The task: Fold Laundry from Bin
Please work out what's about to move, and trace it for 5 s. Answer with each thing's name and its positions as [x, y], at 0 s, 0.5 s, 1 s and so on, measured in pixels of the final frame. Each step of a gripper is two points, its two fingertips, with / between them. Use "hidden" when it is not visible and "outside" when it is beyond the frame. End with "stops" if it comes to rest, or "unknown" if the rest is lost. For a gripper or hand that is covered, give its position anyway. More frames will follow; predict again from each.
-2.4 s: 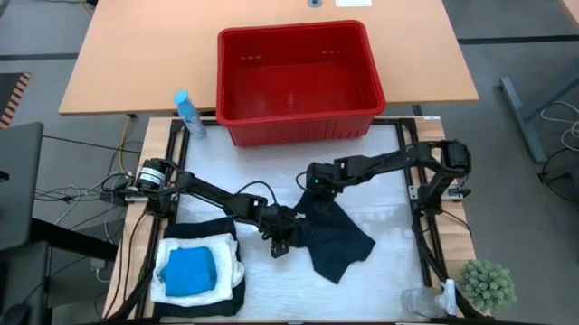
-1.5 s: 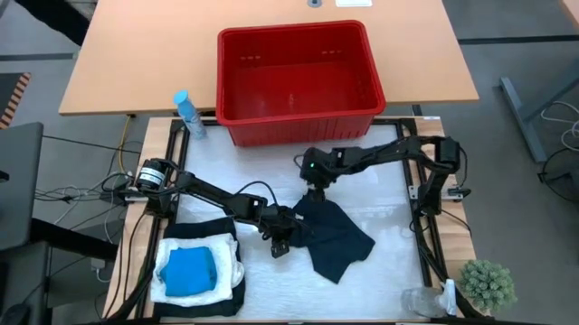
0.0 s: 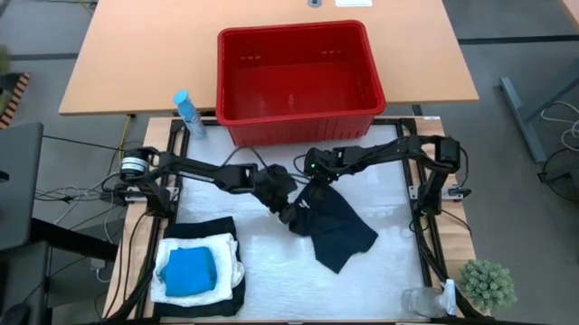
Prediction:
robot's left gripper: [298, 216]/[300, 220] [297, 212]/[297, 218] [293, 215]/[290, 222] [297, 220]/[292, 224] [297, 222]/[292, 226] [297, 221]/[292, 225] [294, 224]/[291, 231] [295, 217]/[293, 224] [296, 221]/[295, 225] [305, 214]/[305, 215] [310, 177]/[310, 177]
robot's right gripper: [313, 182]/[314, 179] [319, 171]/[322, 162] [341, 176]/[344, 167] [343, 175]/[347, 166] [343, 180]/[346, 171] [343, 180]/[346, 171] [343, 180]/[346, 171] [342, 180]/[346, 171] [342, 180]/[345, 171] [344, 181]/[348, 173] [344, 192]/[349, 184]

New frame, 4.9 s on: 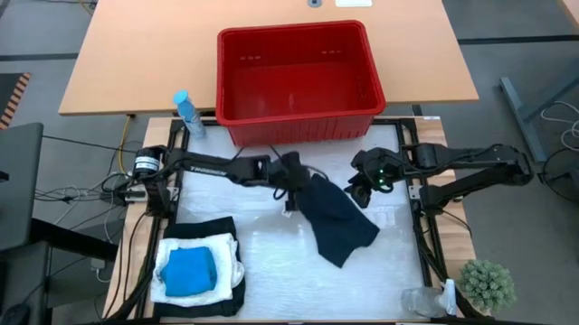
dark navy shorts: [336, 218] [334, 207] [333, 202] [333, 202] [333, 202] [333, 202] [334, 200] [338, 194] [341, 191] stops
robot's left gripper: [310, 183]/[310, 183] [314, 162]/[314, 162] [315, 160]/[315, 160] [315, 160]/[315, 160] [316, 167]/[316, 167] [313, 159]/[313, 159] [300, 162]/[300, 162] [303, 193]/[303, 193] [303, 216]/[303, 219] [308, 220]/[308, 224] [321, 222]/[321, 222]
robot's right gripper: [344, 190]/[348, 182] [344, 204]/[348, 195] [324, 186]/[334, 176] [319, 177]/[331, 166] [320, 174]/[328, 165] [326, 170]/[326, 170] [331, 167]/[331, 166] [345, 159]/[345, 159] [347, 159]/[347, 158] [340, 158]/[340, 157] [339, 159]/[340, 159]

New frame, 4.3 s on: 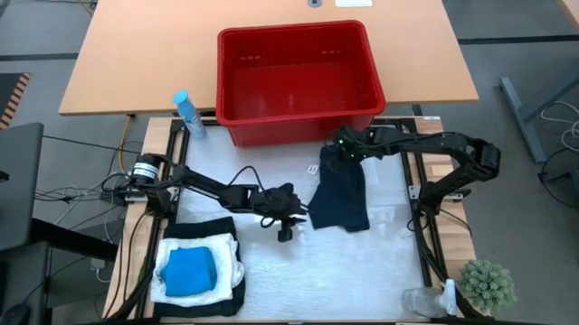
dark navy shorts: [341, 191] [341, 189] [342, 187] [342, 184] [342, 179] [343, 174] [342, 171] [341, 172] [336, 181] [333, 192] [334, 199]
robot's left gripper: [307, 214]/[307, 219] [316, 222]/[316, 222] [322, 218]/[322, 218] [341, 214]/[341, 214] [344, 219]/[344, 219] [351, 215]/[351, 216] [351, 208]/[351, 208] [344, 201]/[344, 201] [321, 219]/[321, 219] [311, 238]/[311, 238] [313, 236]/[313, 236]
robot's right gripper: [340, 157]/[340, 157] [339, 159]/[340, 159] [339, 157]/[339, 157] [344, 146]/[344, 145] [351, 143]/[351, 143] [346, 135]/[346, 135] [341, 124]/[342, 124] [336, 126]/[336, 126] [336, 133]/[337, 132] [356, 165]/[356, 165] [370, 188]/[370, 188]

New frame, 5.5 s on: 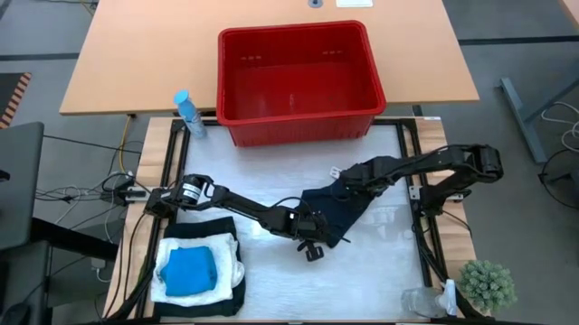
robot's left gripper: [313, 237]/[313, 237] [312, 235]/[312, 235] [312, 234]/[312, 234] [313, 235]/[313, 235] [312, 235]/[312, 235] [313, 236]/[313, 236] [314, 234]/[314, 234] [316, 234]/[316, 234] [314, 233]/[314, 233] [312, 233]/[312, 233] [301, 230]/[301, 230]
robot's right gripper: [369, 193]/[374, 190] [379, 186]/[388, 179] [351, 204]/[354, 193] [337, 228]/[337, 215] [337, 229]/[338, 220] [338, 224]/[338, 222] [335, 234]/[335, 233] [338, 245]/[338, 244] [336, 252]/[336, 244] [344, 221]/[348, 209] [356, 199]/[357, 198]

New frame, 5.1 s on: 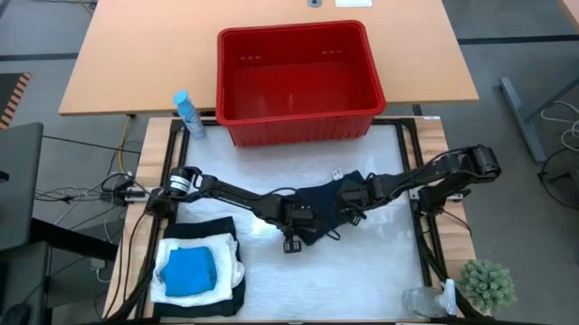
dark navy shorts: [327, 205] [326, 205] [326, 205] [326, 205] [326, 207] [326, 211] [326, 218] stops
robot's left gripper: [298, 228]/[298, 228] [301, 203]/[301, 203] [289, 201]/[291, 203] [294, 197]/[300, 204] [296, 209]/[298, 212] [299, 210]/[299, 210] [294, 221]/[294, 222] [283, 233]/[285, 237] [294, 218]/[296, 221] stops
robot's right gripper: [356, 200]/[357, 199] [351, 199]/[352, 197] [352, 198]/[352, 198] [350, 199]/[350, 199] [348, 197]/[349, 197] [348, 197]/[349, 196] [348, 197]/[348, 196] [348, 198]/[349, 196] [352, 193]/[358, 186] [353, 188]/[362, 178] [356, 199]/[364, 187]

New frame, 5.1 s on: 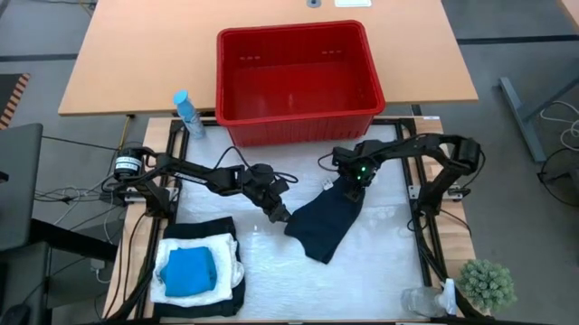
dark navy shorts: [326, 219] [326, 208] [340, 189] [343, 171] [342, 155] [335, 189] [336, 212] [341, 220] [343, 226] stops
robot's left gripper: [294, 218]/[296, 221] [295, 214]/[297, 217] [295, 213]/[298, 216] [295, 213]/[298, 216] [295, 213]/[298, 216] [295, 214]/[297, 217] [296, 190]/[301, 194] [302, 206]/[303, 212] [306, 213]/[306, 222] [317, 226]/[315, 236] [327, 230]/[326, 240]
robot's right gripper: [356, 201]/[364, 189] [358, 188]/[359, 186] [375, 170]/[376, 168] [394, 138]/[396, 136] [386, 139]/[387, 137] [355, 206]/[356, 203] [356, 240]/[356, 236] [369, 252]/[375, 238] [367, 269]/[373, 253] [362, 271]/[367, 255] [361, 277]/[362, 261]

